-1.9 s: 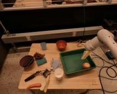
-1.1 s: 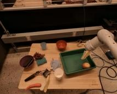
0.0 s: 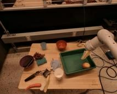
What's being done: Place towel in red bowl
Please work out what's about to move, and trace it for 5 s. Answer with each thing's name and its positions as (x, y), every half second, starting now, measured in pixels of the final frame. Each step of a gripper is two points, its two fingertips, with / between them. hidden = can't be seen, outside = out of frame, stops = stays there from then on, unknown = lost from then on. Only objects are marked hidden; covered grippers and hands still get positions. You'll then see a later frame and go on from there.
robot's right gripper: (81, 58)/(78, 47) (81, 58)/(78, 47) (81, 58)/(78, 47) (81, 58)/(78, 47) (81, 58)/(78, 47) (80, 57)/(77, 46) (70, 55)/(67, 43) (67, 56)/(63, 45) (66, 57)/(61, 46) (62, 61)/(57, 50) (59, 64)/(54, 54)

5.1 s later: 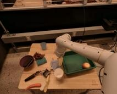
light blue towel: (56, 65) (55, 65) (55, 65) (55, 65) (56, 64) (56, 64) (58, 54) (60, 47) (60, 45) (59, 42) (59, 43)
robot's right gripper: (59, 65)/(54, 55) (57, 66)/(53, 57) (57, 66)/(53, 57) (57, 68)/(54, 59) (56, 66)/(55, 63) (57, 62)/(56, 62) (60, 52)/(59, 52) (62, 46)/(62, 45) (63, 45)/(63, 44) (62, 42)/(61, 41) (61, 43)/(61, 42)

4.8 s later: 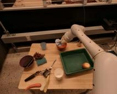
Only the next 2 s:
robot's right gripper: (61, 42)/(61, 42) (61, 43)/(61, 42) (61, 42)/(61, 42) (61, 45)/(61, 39) (61, 45)/(61, 38)

